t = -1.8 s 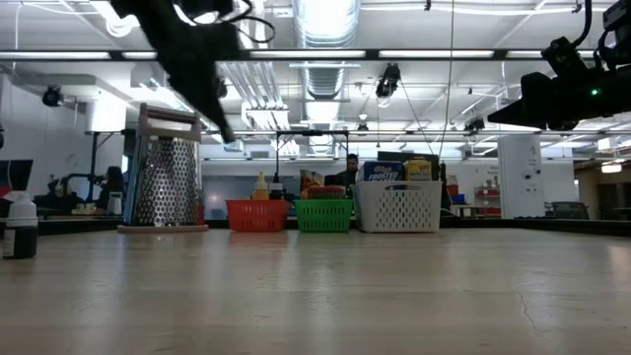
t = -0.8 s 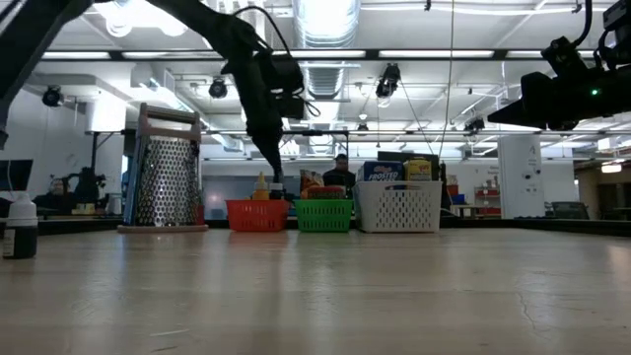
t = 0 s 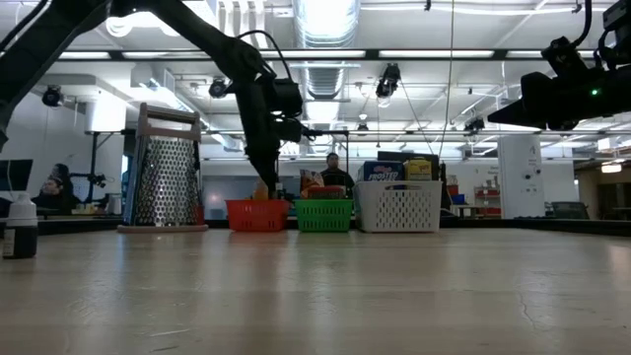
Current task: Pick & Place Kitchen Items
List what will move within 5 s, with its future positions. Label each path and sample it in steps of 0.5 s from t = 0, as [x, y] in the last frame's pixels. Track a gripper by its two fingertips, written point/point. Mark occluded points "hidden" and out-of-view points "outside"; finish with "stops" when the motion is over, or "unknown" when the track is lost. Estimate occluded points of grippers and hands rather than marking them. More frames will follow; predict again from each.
robot's left gripper: [274, 175]/[275, 174] [278, 173]/[275, 174] [282, 172]/[278, 174] [285, 189]/[281, 191] [283, 197]/[279, 199] [282, 201]/[277, 203] [284, 201]/[280, 203] [282, 199]/[277, 201] [286, 197]/[281, 199] stops

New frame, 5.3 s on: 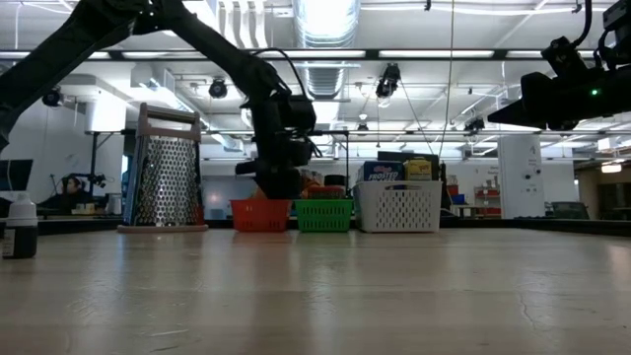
robot's left gripper: [286, 191]/[279, 194] [284, 171]/[279, 172] [287, 147]/[283, 148] [248, 82]/[245, 77] [196, 2]/outside [128, 10]/outside [115, 19]/[102, 7] [89, 48]/[73, 38] [81, 62]/[61, 50] [95, 76]/[74, 67] [106, 72]/[89, 62]

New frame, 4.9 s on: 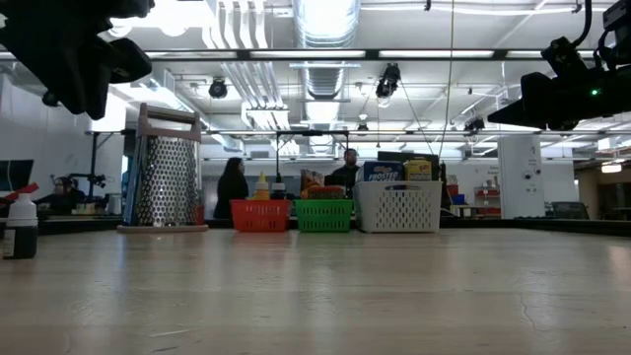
small dark dropper bottle with white cap: [21, 227] [21, 227] [21, 227] [21, 227] [21, 227] [21, 227] [21, 227] [27, 226] [74, 207] [142, 187] [210, 168]
robot's left gripper: [103, 75]/[86, 65] [115, 36]/[98, 20] [90, 69]/[65, 52] [61, 111]/[28, 94] [36, 161]/outside [34, 180]/outside [45, 188]/[15, 179] [44, 192]/[26, 187] [86, 179]/[75, 172] [208, 140]/[211, 133] [251, 139]/[256, 134]

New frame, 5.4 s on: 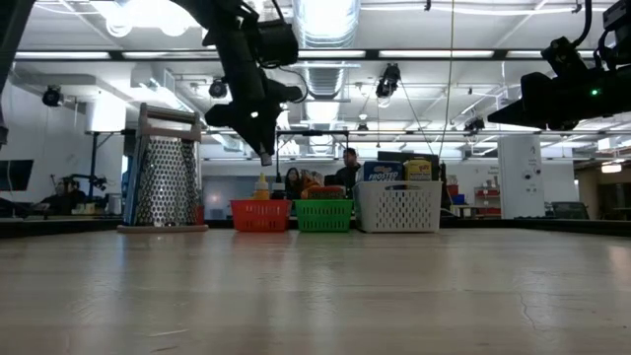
small dark dropper bottle with white cap: [264, 152] [263, 161] [261, 172] [258, 183] [256, 194] hidden hidden hidden hidden hidden hidden
robot's left gripper: [267, 136]/[274, 133] [262, 149]/[271, 147] [257, 157]/[267, 156] [260, 175]/[268, 174] [258, 181]/[267, 180] [254, 189]/[262, 189] [255, 190]/[263, 190] [255, 198]/[263, 197] [257, 200]/[265, 199] [257, 209]/[265, 209] [259, 209]/[267, 209]

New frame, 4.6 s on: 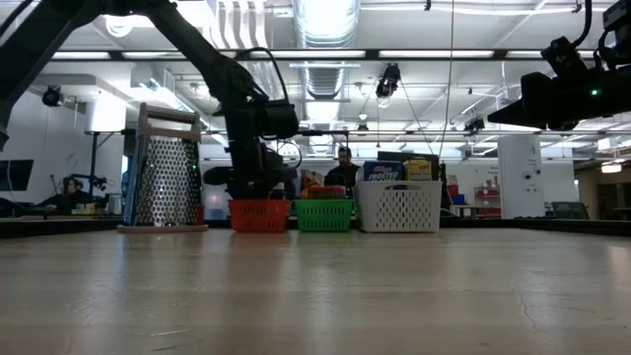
robot's left gripper: [258, 210]/[266, 210] [259, 209]/[267, 209] [257, 211]/[268, 210] [260, 202]/[271, 201] [260, 176]/[272, 175] [266, 133]/[277, 133] [221, 92]/[227, 89] [87, 56]/[96, 45] outside outside outside

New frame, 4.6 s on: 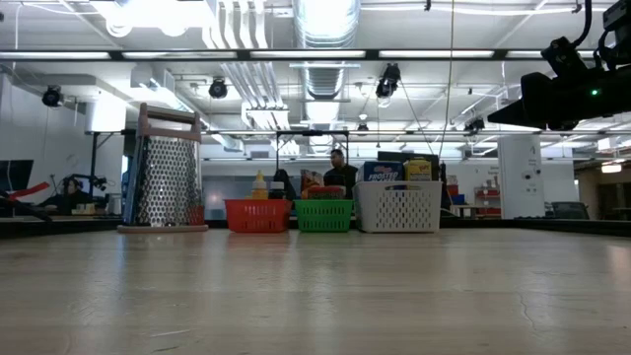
small brown bottle: hidden hidden hidden hidden hidden hidden [59, 200] [222, 160] [261, 166] [274, 170] [272, 176]
robot's left gripper: outside outside outside outside outside outside [47, 164]/[57, 157] [227, 134]/[235, 128] [265, 138]/[272, 135] [274, 153]/[282, 151] [269, 154]/[278, 152]

